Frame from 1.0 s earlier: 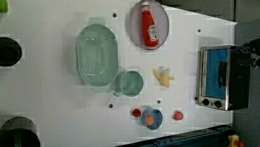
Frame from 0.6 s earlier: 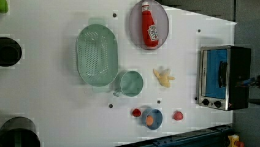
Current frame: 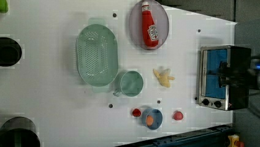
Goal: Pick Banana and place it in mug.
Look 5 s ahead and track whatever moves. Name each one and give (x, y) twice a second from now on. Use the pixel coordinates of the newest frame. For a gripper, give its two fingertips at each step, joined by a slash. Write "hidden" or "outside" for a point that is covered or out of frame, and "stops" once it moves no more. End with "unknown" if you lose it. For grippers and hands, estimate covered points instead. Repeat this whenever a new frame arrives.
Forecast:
yellow peeled toy banana: (164, 78) (164, 78) (164, 78) (168, 80) (172, 81) (173, 84) (174, 88) (166, 93) (145, 92) (138, 86) (133, 85)
black two-finger robot gripper: (208, 73)/(219, 80) (168, 92)/(175, 92) (160, 83)/(166, 85) (165, 83)/(169, 84) (169, 82)/(172, 83) (169, 85)/(172, 86) (169, 89)/(172, 90) (161, 95)/(165, 95) (140, 92)/(143, 92) (133, 86)/(137, 87) (145, 79)/(150, 81)

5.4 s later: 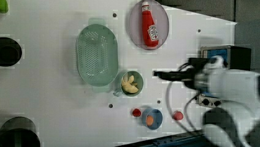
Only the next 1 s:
black two-finger robot gripper: (154, 73)/(160, 76) (216, 71)/(225, 77) (245, 70)/(254, 84)

